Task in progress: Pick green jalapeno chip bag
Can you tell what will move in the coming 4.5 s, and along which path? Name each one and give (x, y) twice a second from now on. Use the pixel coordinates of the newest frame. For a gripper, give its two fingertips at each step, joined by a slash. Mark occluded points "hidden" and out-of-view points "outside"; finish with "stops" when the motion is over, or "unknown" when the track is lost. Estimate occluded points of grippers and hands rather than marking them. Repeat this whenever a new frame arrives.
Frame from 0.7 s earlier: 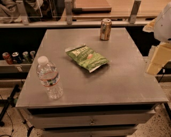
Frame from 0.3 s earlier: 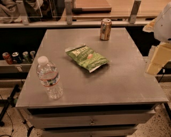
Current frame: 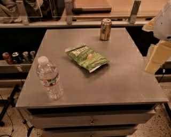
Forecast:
green jalapeno chip bag: (87, 58) (87, 58) (87, 58) (87, 58) (87, 58) (87, 57) (88, 57) (90, 53) (92, 48) (94, 43)
robot gripper with yellow fingers: (147, 75)/(145, 62) (123, 69)/(124, 56) (103, 65)/(106, 54) (87, 65)/(93, 53) (78, 66)/(87, 54) (79, 65)/(86, 56) (80, 65)/(85, 58) (84, 59)/(88, 54) (88, 54)/(90, 50) (90, 50)/(92, 46)

